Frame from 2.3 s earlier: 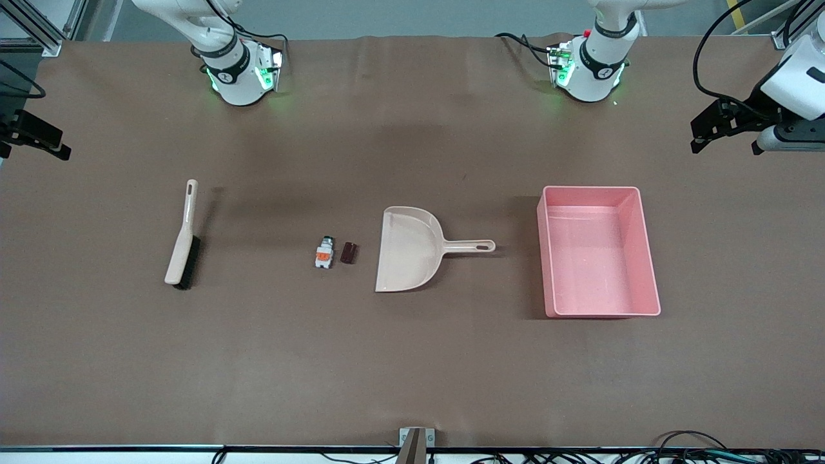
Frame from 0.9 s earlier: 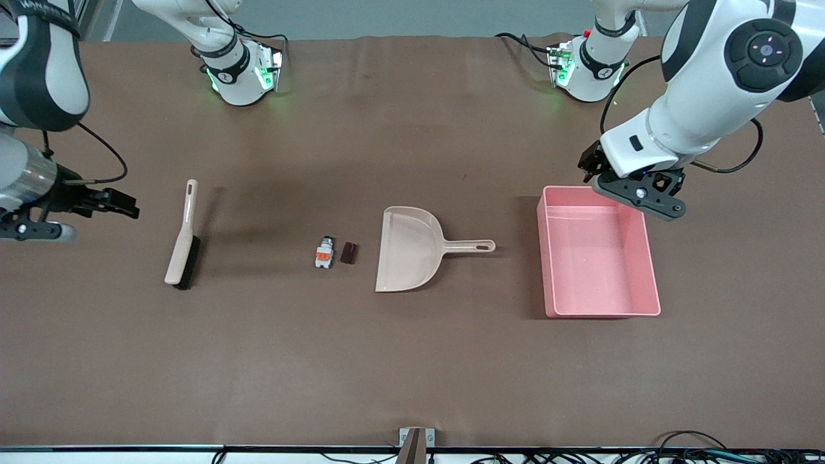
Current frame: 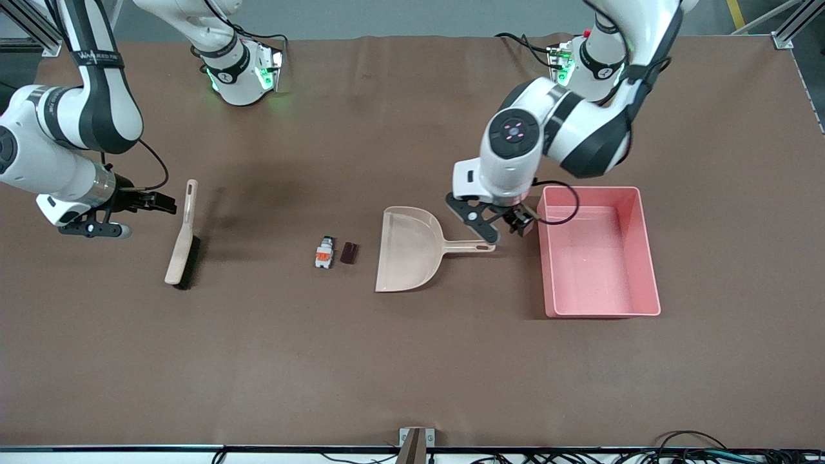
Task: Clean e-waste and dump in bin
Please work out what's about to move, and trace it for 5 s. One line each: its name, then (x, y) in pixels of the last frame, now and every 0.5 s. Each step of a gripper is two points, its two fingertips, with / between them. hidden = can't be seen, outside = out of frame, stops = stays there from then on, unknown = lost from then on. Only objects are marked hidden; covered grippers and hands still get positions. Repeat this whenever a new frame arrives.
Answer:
beige hand brush: (184, 241) (184, 241) (184, 241) (184, 241) (184, 241) (184, 241) (184, 241) (200, 241) (219, 240) (260, 233) (318, 224)
robot's left gripper: (485, 204)/(513, 230) (465, 216)/(481, 246) (464, 225)/(475, 255) (463, 233)/(468, 261) (460, 239)/(463, 264) (457, 240)/(458, 259) stops
robot's right gripper: (137, 209)/(173, 210) (142, 201)/(177, 203) (156, 206)/(189, 208) (166, 206)/(198, 208) (176, 208)/(201, 210) (183, 209)/(197, 210) (186, 210)/(194, 210) (190, 210)/(199, 211) (221, 209)/(230, 209) (265, 202)/(273, 203) (324, 191)/(332, 192)

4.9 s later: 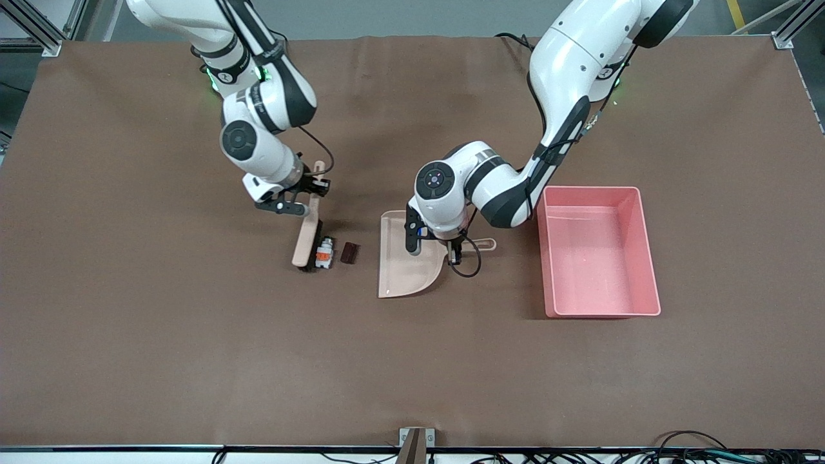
beige hand brush: (309, 224) (346, 222) (382, 221) (411, 220) (381, 228) (323, 246) (254, 243) (220, 236) (200, 230) (197, 225) (195, 221)
beige dustpan: (418, 253) (419, 254) (421, 254) (423, 256) (424, 259) (422, 261) (421, 271) (471, 285) (541, 300) (594, 286) (628, 265)
white and orange electronic part: (325, 253) (358, 253) (391, 254) (416, 255) (413, 257) (411, 259) (411, 267) (460, 277) (528, 288) (581, 275) (616, 255)
dark brown chip: (348, 253) (379, 258) (410, 264) (430, 268) (426, 271) (424, 273) (430, 284) (486, 294) (561, 304) (606, 292) (627, 274)
robot's left gripper: (458, 245)/(459, 257) (458, 245)/(458, 257) (458, 245)/(459, 257) (463, 249)/(463, 260) (464, 253)/(464, 265) (462, 252)/(462, 263) (460, 261)/(461, 273) (491, 265)/(494, 278) (584, 269)/(592, 283) (652, 259)/(660, 273) (683, 244)/(689, 258)
robot's right gripper: (313, 191)/(322, 192) (363, 193)/(371, 194) (413, 179)/(421, 181) (421, 183)/(430, 186) (394, 188)/(404, 190) (334, 210)/(344, 212) (254, 205)/(264, 206) (198, 203)/(207, 203) (203, 200)/(211, 200) (200, 193)/(209, 193) (198, 187)/(207, 187)

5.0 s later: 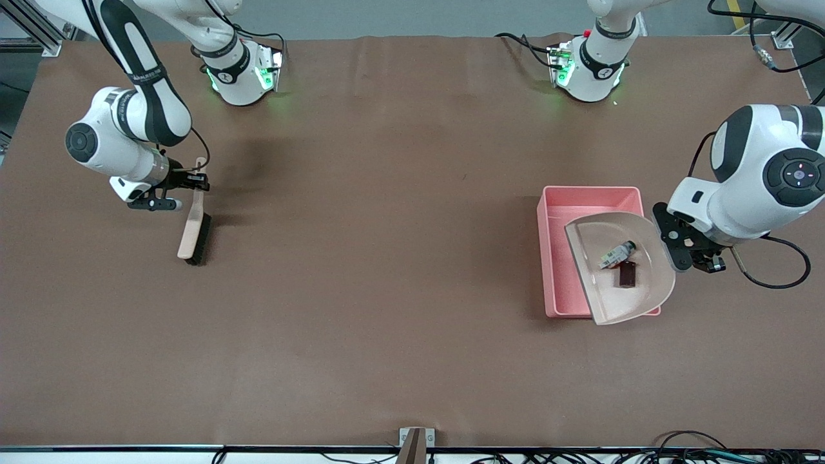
beige dustpan: (629, 264) (636, 251) (651, 244) (668, 241) (676, 242) (683, 242) (684, 249) (621, 259) (525, 254) (472, 248) (449, 246)
white and orange electronic part: (617, 254) (625, 242) (639, 237) (645, 236) (615, 247) (585, 258) (576, 263) (575, 263) hidden (575, 263) (575, 263)
dark brown chip: (628, 273) (637, 263) (625, 261) (568, 267) (563, 268) (559, 270) (556, 272) (556, 272) hidden (556, 272) (556, 272)
robot's left gripper: (683, 244)/(689, 258) (690, 236)/(694, 250) (709, 232)/(712, 246) (727, 231)/(729, 245) (741, 232)/(743, 246) (747, 231)/(749, 246) (750, 239)/(753, 254) (681, 245)/(685, 260) (573, 246)/(575, 260) (509, 239)/(510, 252) (490, 236)/(491, 248)
robot's right gripper: (198, 187)/(206, 187) (197, 187)/(205, 188) (199, 187)/(207, 187) (196, 187)/(211, 188) (182, 190)/(211, 192) (115, 197)/(149, 197) (33, 187)/(78, 184) (39, 182)/(91, 178) (9, 143)/(66, 143) stops

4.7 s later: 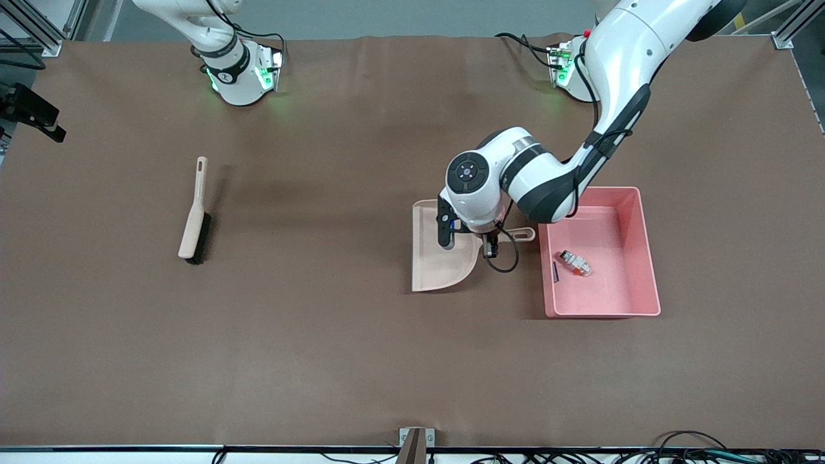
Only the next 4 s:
robot's left gripper: (494, 235)/(495, 247) (488, 241)/(489, 252) (485, 245)/(486, 257) (486, 239)/(488, 268) (509, 232)/(533, 263) (555, 242)/(602, 259) (666, 242)/(726, 246) (710, 199)/(769, 197) (690, 152)/(747, 152)
robot's right gripper: (4, 136)/(62, 138) (6, 143)/(64, 145) (5, 144)/(63, 146) (7, 145)/(65, 147) outside/(52, 152) outside/(56, 152) outside/(58, 151) (9, 165)/(66, 168) (12, 170)/(70, 171)

